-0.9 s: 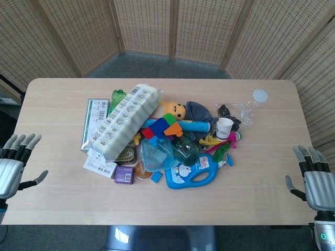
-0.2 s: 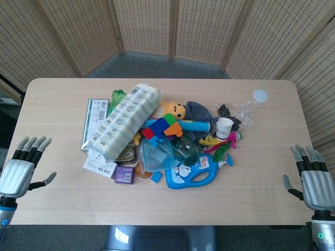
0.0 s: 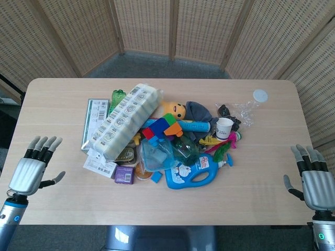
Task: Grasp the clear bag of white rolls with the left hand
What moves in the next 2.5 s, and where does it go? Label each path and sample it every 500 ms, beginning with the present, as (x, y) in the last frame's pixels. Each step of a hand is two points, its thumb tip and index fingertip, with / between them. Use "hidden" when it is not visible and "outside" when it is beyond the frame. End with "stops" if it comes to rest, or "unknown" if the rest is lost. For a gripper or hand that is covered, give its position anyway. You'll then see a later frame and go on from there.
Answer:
clear bag of white rolls: (125, 121) (125, 121) (129, 120) (128, 120) (118, 112) (109, 88)
left hand: (64, 172)/(61, 139) (92, 161)/(91, 129) (106, 163)/(110, 129) (109, 155)/(116, 132) (102, 146)/(105, 123) (89, 131)/(89, 104)

